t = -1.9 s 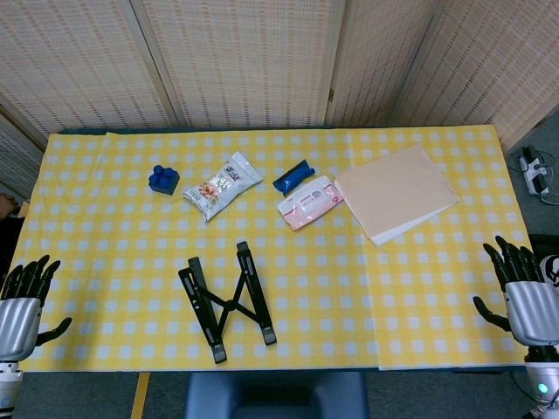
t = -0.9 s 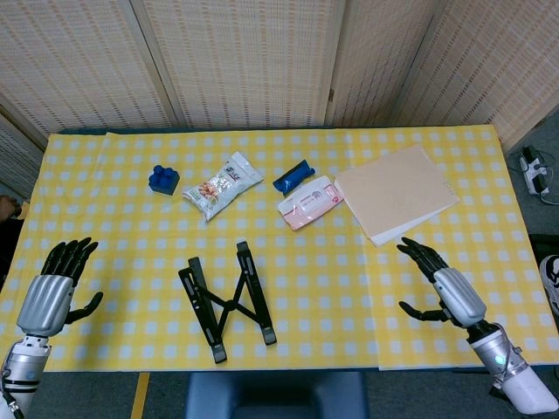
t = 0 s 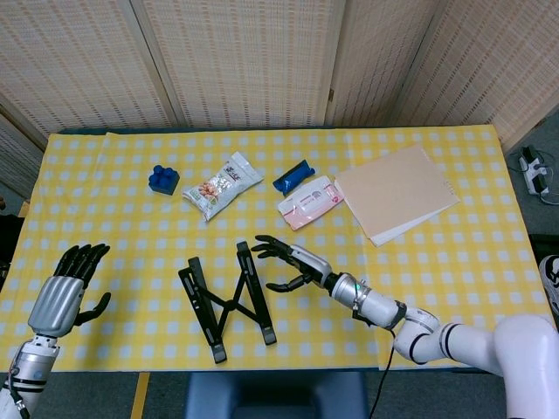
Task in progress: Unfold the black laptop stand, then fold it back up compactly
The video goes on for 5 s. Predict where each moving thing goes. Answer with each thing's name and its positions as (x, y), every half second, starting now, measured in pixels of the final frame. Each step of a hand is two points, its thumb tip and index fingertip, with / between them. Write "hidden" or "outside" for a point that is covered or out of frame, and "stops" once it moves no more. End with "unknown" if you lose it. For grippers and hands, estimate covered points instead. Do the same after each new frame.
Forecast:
black folding laptop stand: (229, 302) (229, 302) (232, 308) (233, 314) (228, 316) stops
left robot hand: (109, 293)/(110, 247) (115, 295)/(118, 251) (143, 308)/(152, 265) (155, 324)/(169, 281) (147, 319)/(158, 277) (143, 313)/(153, 270) (142, 310)/(150, 268) stops
right robot hand: (266, 285)/(258, 256) (247, 289)/(234, 266) (266, 319)/(244, 294) (279, 347)/(253, 323) (273, 345)/(252, 326) (266, 341)/(248, 328) (265, 338)/(249, 331) (268, 339)/(254, 331) (274, 346)/(258, 326) (262, 344)/(254, 322) (264, 329)/(252, 316)

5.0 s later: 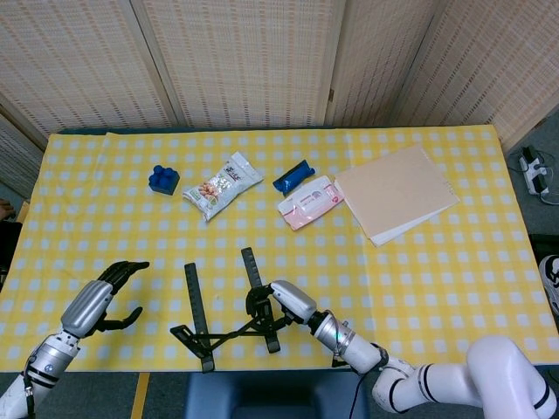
black folding laptop stand: (228, 319) (246, 283) (246, 283) (247, 283) (250, 285) stops
left robot hand: (141, 307)/(149, 264) (148, 306)/(156, 262) (154, 311)/(163, 269) (178, 321)/(190, 289) (201, 327)/(208, 305) (213, 325)/(217, 306) (218, 325)/(224, 307) (221, 320)/(224, 306) (221, 317)/(223, 306) (219, 317)/(221, 305) (216, 315)/(219, 303)
right robot hand: (264, 329)/(252, 316) (274, 300)/(269, 286) (274, 301)/(270, 287) (270, 309)/(268, 289) (268, 314)/(268, 291) (272, 311)/(272, 288) stops

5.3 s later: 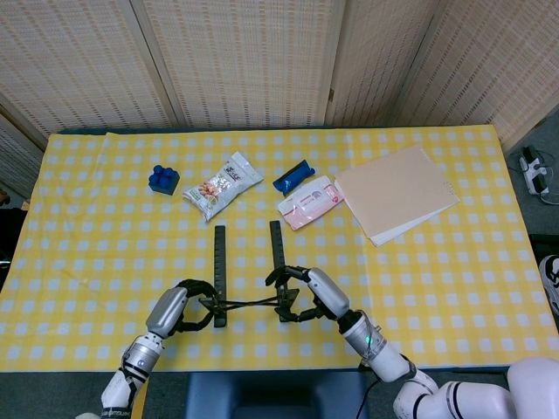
left robot hand: (212, 312)/(216, 299) (209, 310)/(218, 285) (183, 300)/(192, 271) (163, 283)/(170, 255) (168, 261)/(179, 236) (193, 262)/(211, 218) (206, 264)/(220, 217) (211, 265)/(225, 220) (213, 266)/(225, 221) (217, 267)/(227, 224) (222, 271)/(232, 228)
right robot hand: (275, 309)/(275, 287) (267, 308)/(263, 270) (271, 282)/(270, 224) (284, 267)/(280, 206) (295, 282)/(277, 239) (305, 293)/(271, 263) (302, 292)/(268, 262) (295, 288)/(263, 264) (289, 290)/(254, 266) (283, 292)/(245, 271) (274, 295)/(235, 282)

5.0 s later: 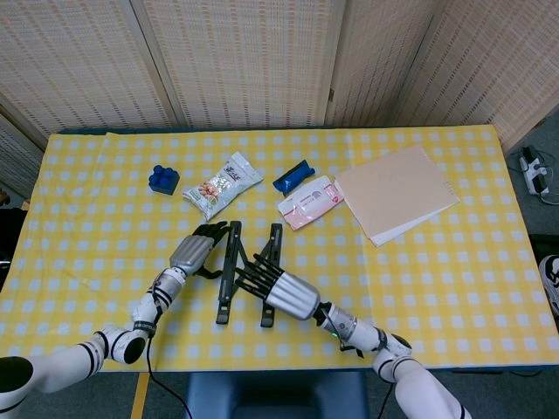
left robot hand: (222, 271)/(232, 228) (224, 272)/(234, 229) (204, 266)/(212, 215) (182, 259)/(186, 207) (177, 257)/(179, 205) (174, 257)/(175, 204) stops
right robot hand: (274, 295)/(235, 282) (268, 299)/(230, 281) (270, 300)/(235, 284) (274, 305)/(231, 287) (270, 294)/(222, 280) (268, 295)/(219, 280) (263, 295)/(216, 281) (259, 295)/(210, 280) (259, 295)/(210, 280) (260, 295)/(215, 281) (261, 295)/(219, 283)

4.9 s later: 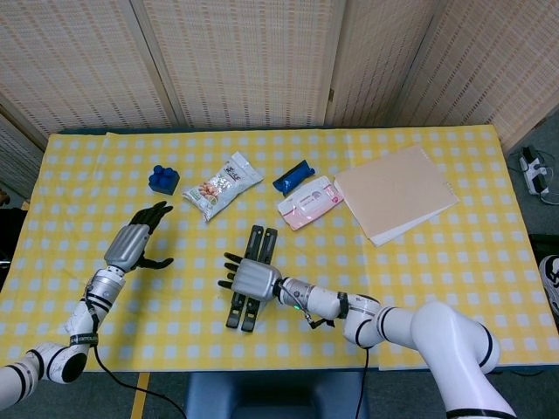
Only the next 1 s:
left robot hand: (173, 259)/(173, 207) (171, 258)/(170, 205) (139, 254)/(132, 201)
right robot hand: (261, 295)/(218, 283) (260, 295)/(221, 283) (303, 269)/(266, 233)

